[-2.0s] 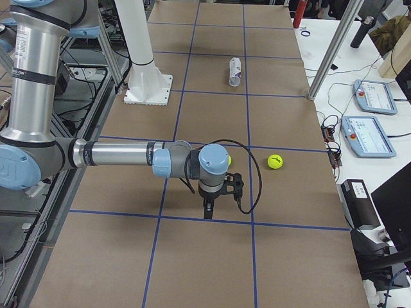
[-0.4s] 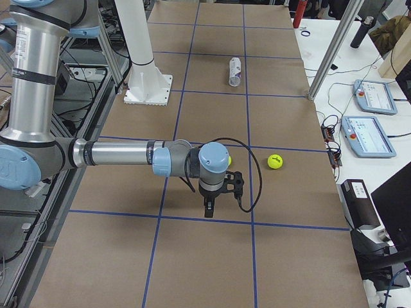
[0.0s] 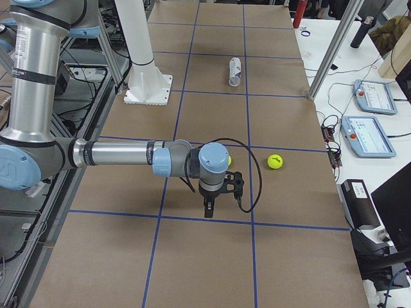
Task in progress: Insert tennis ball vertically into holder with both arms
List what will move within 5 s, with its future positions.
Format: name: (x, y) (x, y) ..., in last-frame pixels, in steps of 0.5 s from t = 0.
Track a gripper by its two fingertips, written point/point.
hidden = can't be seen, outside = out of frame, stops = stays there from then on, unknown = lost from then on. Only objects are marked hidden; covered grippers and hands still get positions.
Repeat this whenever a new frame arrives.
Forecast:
robot's left gripper: outside/(238, 4) (247, 8)/(240, 11) (250, 24)/(240, 26) (250, 41)/(238, 44) (244, 56)/(231, 58) (243, 66)/(229, 69) (244, 70)/(230, 72) (246, 72)/(232, 74) (243, 75)/(230, 77) (242, 77)/(228, 78) (240, 78)/(227, 79)

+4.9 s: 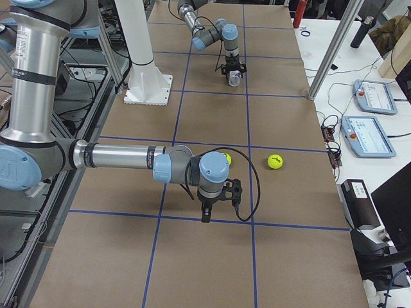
white tennis ball can: (235, 71) (235, 71) (235, 71) (235, 71) (236, 71) (236, 70) (236, 69) stops
robot's left gripper: (240, 78)/(227, 79) (240, 79)/(227, 80) (241, 80)/(227, 81) (241, 81)/(228, 82) (240, 80)/(229, 82) (242, 72)/(230, 75) (246, 64)/(235, 69) (248, 56)/(237, 58) (246, 50)/(236, 51) stops
robot's right gripper: (207, 194)/(205, 217) (207, 195)/(205, 217) (207, 194)/(205, 217) (208, 193)/(206, 215) (208, 193)/(206, 215) (208, 191)/(207, 213) (209, 188)/(208, 210) (210, 185)/(209, 207) stops

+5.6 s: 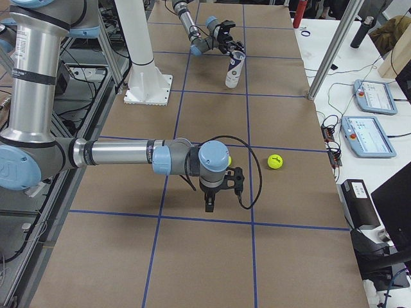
robot's left gripper: (243, 55)/(232, 57) (241, 57)/(231, 59) (241, 58)/(230, 60) (240, 58)/(230, 60) (240, 57)/(229, 60) (240, 57)/(229, 60) (241, 54)/(228, 57) (241, 48)/(228, 51) (239, 44)/(226, 46) (236, 52)/(224, 54) (234, 61)/(222, 64)
robot's right gripper: (210, 184)/(209, 207) (209, 185)/(209, 207) (209, 185)/(209, 207) (210, 185)/(209, 207) (210, 185)/(209, 207) (209, 185)/(209, 207) (209, 185)/(208, 208) (209, 185)/(208, 208) (213, 179)/(214, 201) (222, 178)/(226, 197) (221, 166)/(223, 184)

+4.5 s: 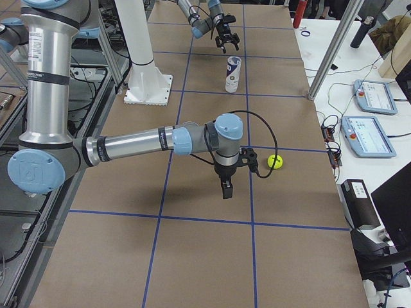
yellow tennis ball: hidden hidden hidden (224, 160) (224, 160) (224, 160) (224, 160) (224, 160) (223, 159) (227, 149) (231, 136)
robot's left gripper: (236, 51)/(225, 54) (234, 61)/(222, 63) (233, 66)/(221, 68) (233, 67)/(221, 69) (233, 67)/(221, 69) (233, 68)/(222, 70) (234, 68)/(222, 70) (234, 68)/(222, 70) (234, 68)/(222, 70) (234, 68)/(222, 71) (235, 72)/(223, 74)
robot's right gripper: (222, 178)/(226, 197) (222, 167)/(223, 184) (218, 154)/(221, 171) (219, 142)/(222, 158) (222, 142)/(225, 157) (228, 144)/(231, 158) (226, 149)/(229, 164) (222, 152)/(225, 166) (221, 154)/(223, 166) (225, 144)/(227, 154) (230, 127)/(232, 137)

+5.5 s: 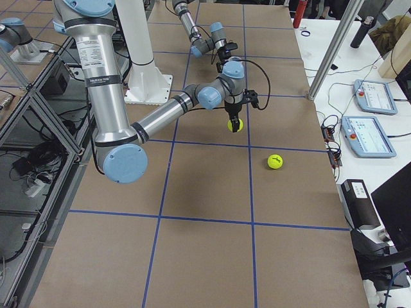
yellow tennis ball: (235, 125) (236, 124) (237, 122) (238, 116) (240, 109) (240, 94) (239, 73) (238, 52) (237, 42) (237, 45) (238, 48)
robot's right gripper: (232, 121)/(235, 131) (233, 119)/(236, 129) (233, 118)/(236, 128) (235, 114)/(238, 124) (236, 108)/(240, 117) (238, 95)/(241, 105) (236, 72)/(238, 83) (235, 46)/(235, 58) (235, 36)/(235, 48) (237, 41)/(237, 51) (236, 44)/(235, 55)

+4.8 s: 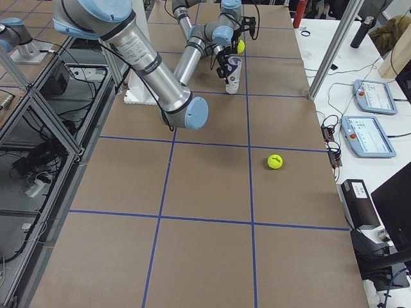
yellow tennis ball: (238, 46) (238, 49) (238, 52) (237, 59) (235, 73) (233, 86) hidden hidden hidden hidden (232, 90)
robot's right gripper: (236, 43)/(236, 53) (235, 47)/(235, 57) (236, 50)/(235, 60) (237, 47)/(236, 60) (237, 44)/(236, 58) (237, 42)/(236, 56) (243, 50)/(242, 64) (258, 75)/(261, 88) (276, 118)/(284, 131) (277, 143)/(285, 157) (271, 152)/(279, 165)

